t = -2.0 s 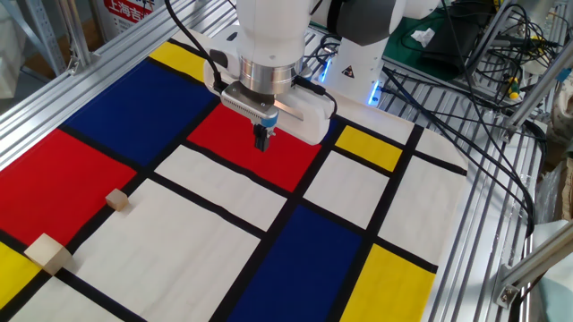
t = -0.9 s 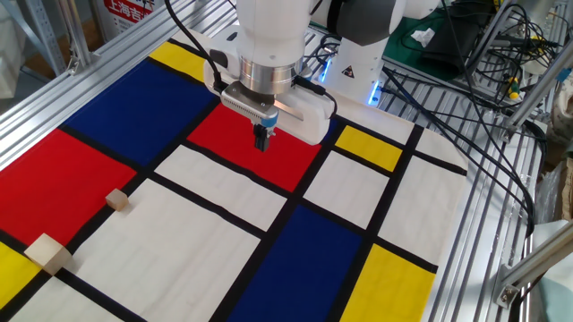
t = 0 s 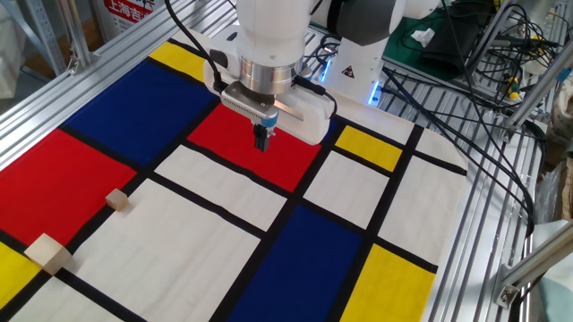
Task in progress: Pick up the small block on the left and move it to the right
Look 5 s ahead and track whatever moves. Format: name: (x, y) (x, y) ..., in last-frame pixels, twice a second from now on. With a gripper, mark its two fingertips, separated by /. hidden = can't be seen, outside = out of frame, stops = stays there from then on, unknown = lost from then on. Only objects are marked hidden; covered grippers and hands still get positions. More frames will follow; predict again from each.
gripper: (261, 148)/(261, 148) (261, 148)/(261, 148) (260, 147)/(260, 147) (260, 147)/(260, 147) (261, 147)/(261, 147) (261, 147)/(261, 147) (261, 147)/(261, 147) (261, 147)/(261, 147) (256, 148)/(256, 148) (242, 149)/(242, 149) (223, 148)/(223, 148)

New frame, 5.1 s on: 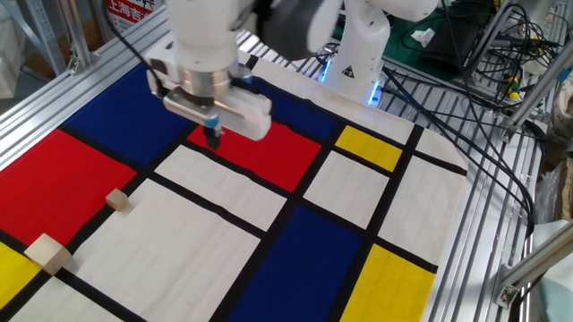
gripper: (213, 146)/(213, 146) (210, 147)/(210, 147) (212, 147)/(212, 147) (224, 149)/(224, 149) (224, 148)/(224, 148) (224, 149)/(224, 149) (217, 163)/(217, 163) (192, 180)/(192, 180) (168, 190)/(168, 190) (158, 189)/(158, 189) (153, 188)/(153, 188)

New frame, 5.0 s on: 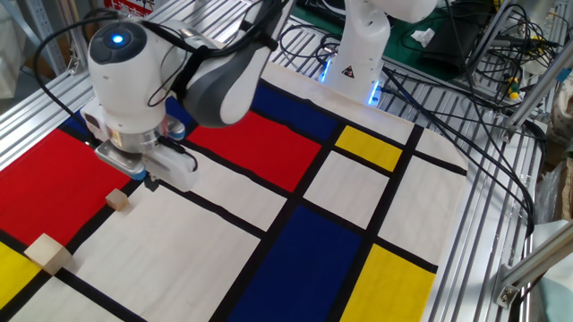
gripper: (153, 188)/(153, 188) (150, 187)/(150, 187) (151, 187)/(151, 187) (144, 189)/(144, 189) (118, 187)/(118, 187) (117, 191)/(117, 191) (117, 191)/(117, 191) (117, 191)/(117, 191) (109, 187)/(128, 197) (101, 183)/(132, 201) (103, 182)/(134, 201)

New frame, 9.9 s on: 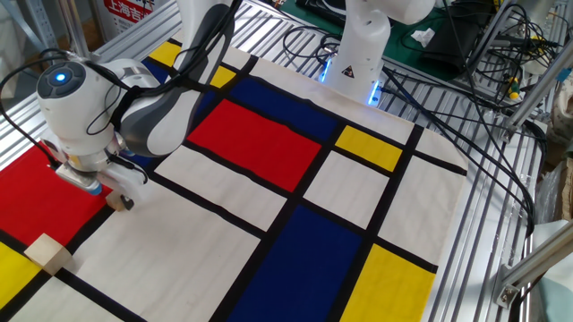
small wooden block: (117, 199) (114, 199) (114, 199) (112, 197) (115, 197) (124, 201) (137, 204) (157, 208) (176, 217) (184, 220) (191, 222)
gripper: (99, 192)/(132, 208) (99, 192)/(132, 208) (99, 192)/(132, 208) (110, 195)/(119, 200) (111, 194)/(121, 199) (123, 198)/(132, 203) (136, 200)/(145, 206) (151, 203)/(161, 209) (168, 212)/(178, 218) (189, 219)/(199, 225) (191, 218)/(201, 224)

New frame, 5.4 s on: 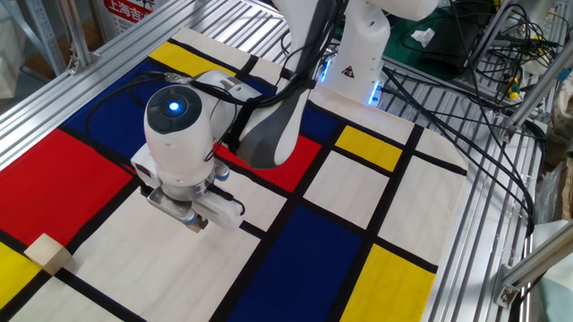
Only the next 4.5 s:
small wooden block: (196, 223) (197, 223) (216, 231) (241, 238) (275, 245) (292, 249) (289, 249) stops
gripper: (191, 218)/(201, 224) (191, 219)/(202, 225) (209, 228)/(219, 233) (239, 238)/(249, 243) (264, 243)/(274, 249) (288, 243)/(298, 250) (285, 244)/(295, 251) stops

